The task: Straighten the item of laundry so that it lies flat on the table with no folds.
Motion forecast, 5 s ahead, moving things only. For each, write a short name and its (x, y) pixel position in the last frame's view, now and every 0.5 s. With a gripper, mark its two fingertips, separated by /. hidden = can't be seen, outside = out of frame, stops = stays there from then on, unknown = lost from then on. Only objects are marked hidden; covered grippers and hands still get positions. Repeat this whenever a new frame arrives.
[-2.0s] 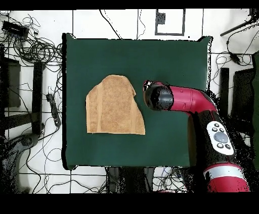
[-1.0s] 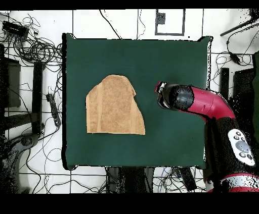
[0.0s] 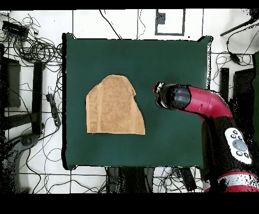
gripper: (160, 88)/(168, 91) (154, 86)/(162, 90) (153, 87)/(160, 90) (149, 87)/(156, 90) (142, 89)/(150, 92) (141, 92)/(149, 94) (143, 95)/(150, 97) (138, 98)/(146, 100) (132, 97)/(139, 99) (134, 94)/(142, 97) (139, 93)/(146, 96)

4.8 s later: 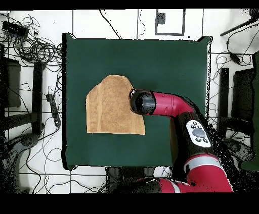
gripper: (137, 94)/(144, 96) (139, 93)/(146, 96) (137, 95)/(144, 97) (136, 95)/(143, 97) (135, 94)/(142, 97) (133, 93)/(141, 95) (132, 93)/(139, 95) (132, 93)/(140, 95) (136, 94)/(136, 94) stops

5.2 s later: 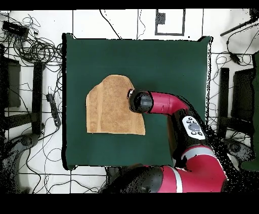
gripper: (138, 95)/(138, 95) (146, 95)/(146, 95) (151, 94)/(154, 95) (152, 94)/(159, 96) (152, 94)/(159, 96) (151, 92)/(159, 94) (151, 91)/(158, 93) (150, 92)/(158, 94) (149, 92)/(157, 95) (145, 91)/(152, 94) (140, 91)/(147, 93)

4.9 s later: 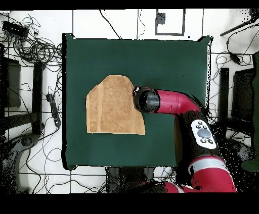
gripper: (141, 91)/(149, 93) (139, 91)/(147, 93) (139, 91)/(147, 93) (138, 90)/(146, 93) (134, 88)/(142, 90) (133, 90)/(141, 92) (135, 93)/(143, 94) (135, 92)/(143, 94) (135, 92)/(143, 94) (138, 92)/(138, 92) (138, 92)/(138, 92)

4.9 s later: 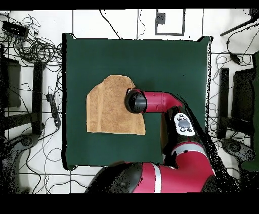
gripper: (138, 92)/(138, 92) (138, 92)/(138, 92) (139, 92)/(139, 92) (140, 92)/(140, 92) (141, 91)/(141, 91) (145, 91)/(145, 91) (148, 91)/(148, 91) (149, 91)/(149, 91) (154, 93)/(154, 93) (167, 95)/(167, 95) (182, 100)/(182, 100)

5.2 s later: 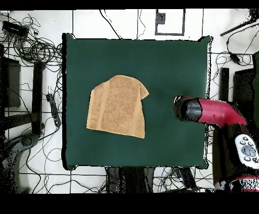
gripper: (187, 102)/(188, 102) (186, 101)/(194, 104) (182, 102)/(189, 105) (178, 106)/(186, 109) (179, 104)/(187, 107) (179, 101)/(187, 104) (174, 99)/(182, 102) (170, 97)/(178, 100) (169, 97)/(177, 100) (167, 96)/(175, 99) (166, 95)/(174, 99)

